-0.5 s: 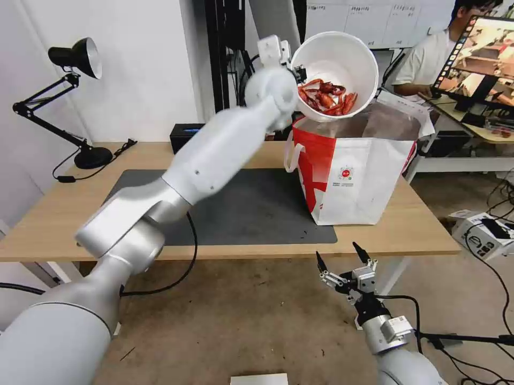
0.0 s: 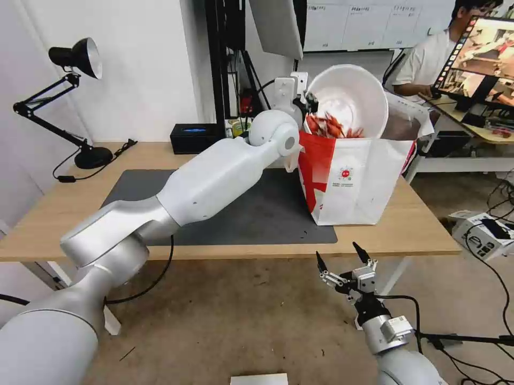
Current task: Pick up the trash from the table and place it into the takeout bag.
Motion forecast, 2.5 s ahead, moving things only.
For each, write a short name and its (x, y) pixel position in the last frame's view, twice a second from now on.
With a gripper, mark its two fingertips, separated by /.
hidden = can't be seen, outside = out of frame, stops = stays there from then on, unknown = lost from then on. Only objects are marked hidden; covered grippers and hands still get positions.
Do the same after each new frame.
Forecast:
white plastic bowl with crayfish shells: (346, 107) (336, 155) stops
robot's left gripper: (311, 97)/(311, 97) (301, 106)/(318, 104) (229, 111)/(262, 110) (138, 164)/(175, 164) (109, 231)/(145, 224) (109, 240)/(145, 232)

